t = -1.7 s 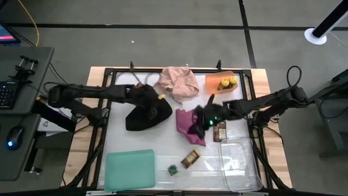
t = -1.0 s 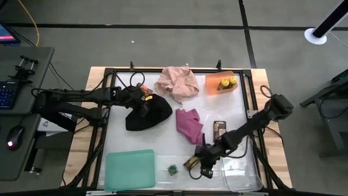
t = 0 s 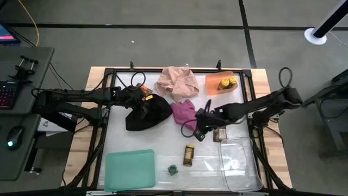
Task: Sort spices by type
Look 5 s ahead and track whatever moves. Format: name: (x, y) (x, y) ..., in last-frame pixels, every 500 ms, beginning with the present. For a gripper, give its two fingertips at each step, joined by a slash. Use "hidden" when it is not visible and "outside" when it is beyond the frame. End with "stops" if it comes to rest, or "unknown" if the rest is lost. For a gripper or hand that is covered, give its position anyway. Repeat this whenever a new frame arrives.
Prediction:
yellow-capped spice bottle: (189, 155) (189, 155) (189, 155) (188, 156) (195, 138) (206, 107) (216, 82) (217, 78) (216, 79) (216, 82) (215, 84)
robot's left gripper: (149, 105)/(149, 105) (149, 106)/(149, 106) (149, 109)/(149, 109) (149, 109)/(149, 109) (154, 105)/(154, 105) (167, 96)/(167, 96) (195, 70)/(198, 74) (190, 54)/(195, 56) (196, 60)/(199, 62) (200, 63)/(203, 64) (202, 63)/(205, 64)
robot's right gripper: (197, 129)/(197, 129) (187, 156)/(193, 156) (184, 160)/(194, 162) (183, 156)/(194, 158) (186, 155)/(193, 156) (195, 125)/(202, 125) (216, 78)/(223, 77) (208, 77)/(214, 75) (210, 78)/(217, 78) (212, 82)/(218, 81) (210, 82)/(219, 82)

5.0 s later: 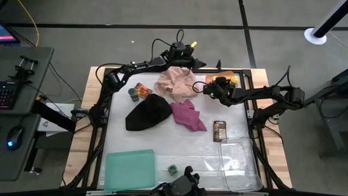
robot's left gripper: (202, 63)/(205, 64) (200, 60)/(203, 62) (197, 54)/(199, 54) (197, 52)/(198, 53) (181, 77)/(181, 77) (147, 82)/(147, 82) (130, 83)/(134, 92) (130, 86)/(134, 95) (129, 91)/(132, 100) (131, 90)/(134, 97) (137, 86)/(138, 91)
robot's right gripper: (210, 82)/(219, 82) (208, 84)/(218, 83) (213, 81)/(222, 81) (211, 75)/(219, 75) (203, 80)/(209, 79) (201, 82)/(207, 81) (199, 88)/(204, 84) (199, 88)/(204, 85) stops

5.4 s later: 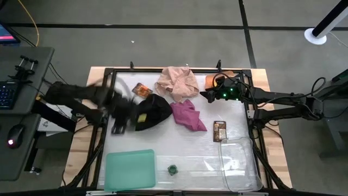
robot's left gripper: (127, 119)/(126, 125) (114, 153)/(113, 160) (111, 150)/(111, 157) (113, 150)/(112, 157) (111, 148)/(110, 160) (118, 147)/(116, 159) (164, 143)/(163, 155) (174, 166)/(166, 177) (180, 164)/(171, 172) (179, 169)/(169, 177) (180, 171)/(170, 179)
robot's right gripper: (200, 92)/(205, 90) (195, 102)/(199, 101) (196, 109)/(199, 107) (196, 109)/(199, 107) (196, 109)/(199, 107) (195, 115)/(197, 112) (195, 122)/(196, 119) stops

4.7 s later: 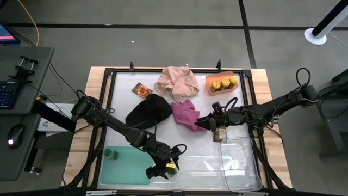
green-capped spice jar: (172, 170) (171, 170) hidden hidden hidden hidden hidden (120, 154) stops
brown seasoning packet: (220, 131) (220, 131) (220, 131) (220, 131) (220, 131) (220, 131) (220, 131) (220, 131) (220, 131) (219, 127) (219, 121)
robot's left gripper: (179, 171)/(168, 179) (179, 171)/(170, 179) (177, 171)/(172, 176) (170, 142)/(168, 148) (133, 155)/(132, 162) (127, 150)/(127, 156) (125, 149)/(124, 160) (133, 136)/(132, 148) (159, 110)/(161, 121) (163, 94)/(168, 102) (161, 86)/(166, 95)
robot's right gripper: (195, 123)/(197, 120) (195, 123)/(197, 120) (195, 123)/(197, 120) (195, 123)/(197, 121) (195, 124)/(198, 121) (195, 124)/(198, 121) (195, 124)/(198, 121) (195, 119)/(199, 118) (216, 122)/(223, 119) (219, 126)/(223, 119) (221, 121)/(221, 120)

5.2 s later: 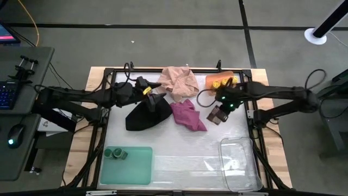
brown seasoning packet: (217, 115) (237, 146) (237, 151) (236, 157) (236, 162) stops
orange seasoning packet: hidden hidden hidden hidden (142, 91) (142, 91) hidden (149, 75) (173, 102) (202, 133) (221, 150)
robot's left gripper: (162, 84)/(166, 93) (163, 84)/(166, 92) (162, 83)/(166, 91) (161, 80)/(165, 88) (135, 84)/(142, 88) (141, 89)/(141, 96) (142, 91)/(140, 96) (143, 82)/(143, 82) (170, 94)/(170, 94) (202, 137)/(202, 137) (229, 161)/(229, 161)
robot's right gripper: (220, 113)/(220, 112) (240, 138)/(240, 138) (242, 157)/(242, 155) (224, 149)/(226, 142) (194, 108)/(198, 103) (188, 113)/(191, 109) (188, 114)/(191, 109) (193, 113)/(195, 108) (211, 115)/(215, 111) (216, 112)/(221, 107) (219, 124)/(223, 118)

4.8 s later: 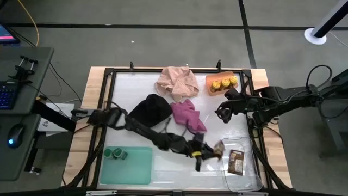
orange seasoning packet: (219, 150) (225, 150) (230, 152) (233, 161) (235, 169) (237, 174) stops
robot's left gripper: (220, 154)/(220, 154) (231, 159)/(231, 159) (229, 155)/(229, 155) (228, 154)/(229, 160) (224, 154)/(223, 160) (203, 114)/(203, 115) (158, 104)/(158, 104) (141, 104)/(141, 104) (141, 109)/(141, 109) stops
robot's right gripper: (215, 111)/(220, 106) (234, 143)/(236, 138) (239, 157)/(239, 157) (238, 157)/(238, 157) (242, 161)/(242, 161) (231, 152)/(231, 152) (226, 145)/(226, 145) (212, 132)/(212, 132) (202, 129)/(202, 129) (200, 109)/(200, 109) (213, 110)/(213, 110)

